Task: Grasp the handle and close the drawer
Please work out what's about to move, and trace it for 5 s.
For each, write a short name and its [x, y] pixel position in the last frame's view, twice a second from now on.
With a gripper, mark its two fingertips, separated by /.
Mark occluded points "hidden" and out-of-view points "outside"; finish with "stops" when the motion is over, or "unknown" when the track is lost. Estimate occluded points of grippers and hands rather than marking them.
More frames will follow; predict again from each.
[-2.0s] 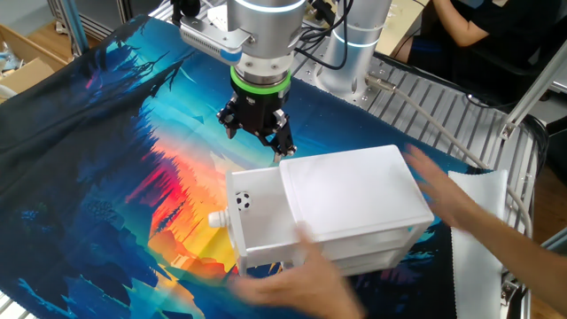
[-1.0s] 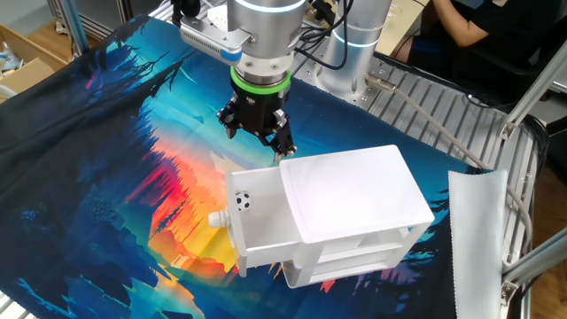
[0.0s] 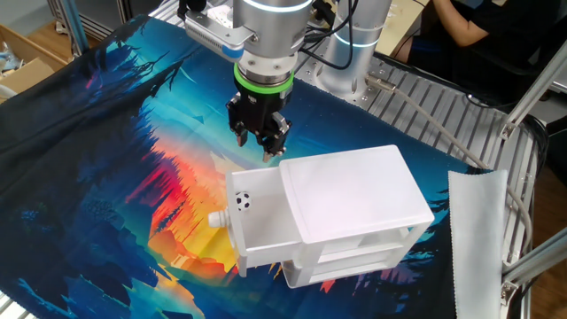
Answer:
white plastic cabinet: [353, 213] [353, 213] [353, 213] [356, 211] [368, 204] [375, 199] stops
white drawer with knob: [282, 214] [282, 214] [282, 214] [285, 212] [299, 202] [307, 196] stops
small soccer ball: [242, 201] [242, 201] [242, 201] [245, 201] [263, 202] [273, 205] [274, 212] [273, 211] [271, 202] [271, 196] [268, 191]
gripper: [264, 156]/[247, 145] [255, 151]/[255, 151] [252, 148]/[252, 148] [251, 148]/[251, 148] [251, 148]/[251, 148] [247, 148]/[247, 148] [237, 152]/[237, 152] [238, 153]/[238, 153] [244, 157]/[244, 157] [243, 162]/[243, 162] [243, 168]/[243, 168]

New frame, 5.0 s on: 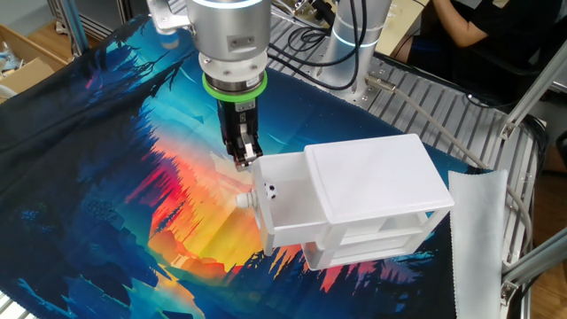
gripper: [243, 167]/[243, 167] [243, 170]/[243, 170] [244, 174]/[244, 174] [240, 181]/[240, 181] [240, 184]/[240, 184] [240, 189]/[239, 185] [241, 193]/[239, 184] [242, 196]/[239, 187] [241, 200]/[239, 191] [242, 200]/[240, 191] [243, 206]/[239, 189]

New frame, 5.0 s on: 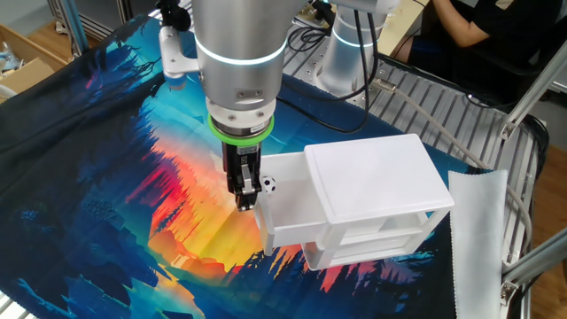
white drawer with knob: [307, 196] [307, 196] [307, 196] [307, 196] [308, 196] [309, 196] [311, 197] [318, 196] [323, 192] [326, 192] [329, 192]
small soccer ball: [268, 184] [268, 184] [268, 184] [268, 184] [268, 185] [268, 185] [268, 186] [276, 186] [280, 182] [284, 182] [285, 182]
gripper: [243, 205]/[239, 189] [244, 207]/[239, 189] [244, 212]/[240, 193] [244, 215]/[240, 197] [245, 213]/[240, 196] [244, 211]/[241, 200] [245, 211]/[242, 200] [252, 211]/[249, 199] [258, 206]/[255, 195] [261, 205]/[258, 194] [263, 206]/[259, 195]

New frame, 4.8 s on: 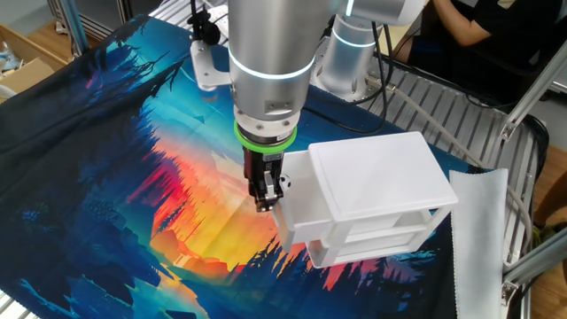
white drawer with knob: [328, 192] [330, 191] [334, 190] [337, 188] [338, 188] [338, 188] [338, 188] [338, 188] [339, 188] stops
small soccer ball: [283, 183] [286, 182] [288, 181] [291, 179] [291, 178] [292, 178] [292, 178] [292, 178] [293, 178] stops
gripper: [262, 206]/[259, 195] [266, 205]/[262, 194] [269, 203]/[266, 192] [271, 201]/[267, 190] [271, 202]/[268, 191] [271, 202]/[268, 191] [271, 202]/[268, 191] [271, 202]/[268, 191] [273, 200]/[269, 189] stops

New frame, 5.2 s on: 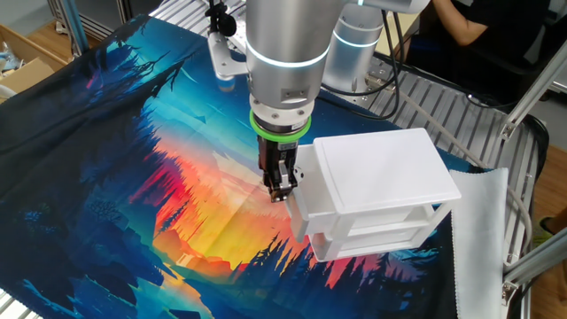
white drawer with knob: [343, 184] [343, 184] [344, 184] [346, 183] [347, 183] [349, 183] [351, 182] [353, 181] [356, 180] [359, 179] [361, 178]
small soccer ball: [296, 175] [296, 175] [297, 175] [299, 174] [299, 174] [302, 172] [303, 172] [306, 171] [309, 170] [312, 168] [314, 167]
gripper: [276, 197]/[273, 186] [277, 197]/[274, 186] [278, 196]/[275, 186] [279, 195]/[276, 185] [280, 195]/[277, 185] [283, 194]/[280, 183] [286, 193]/[282, 182] [287, 191]/[284, 180] [291, 190]/[287, 180] [293, 187]/[290, 177] [295, 187]/[291, 177]

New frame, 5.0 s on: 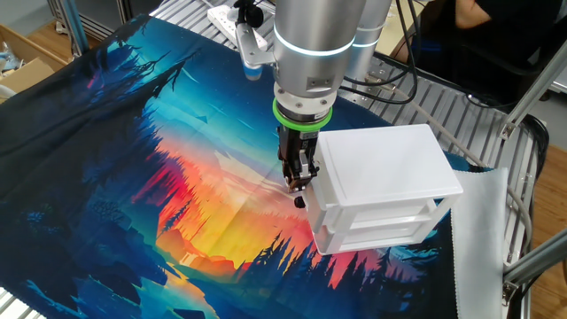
white drawer with knob: [361, 178] [362, 178] [365, 177] [366, 176] [369, 175] [370, 173] [375, 172] [378, 172] [381, 172] stops
gripper: [295, 187]/[291, 177] [295, 187]/[292, 177] [298, 184]/[295, 174] [299, 184]/[296, 174] [301, 182]/[298, 172] [304, 180]/[301, 170] [309, 179]/[306, 169] [311, 179]/[308, 169] [315, 178]/[311, 168] stops

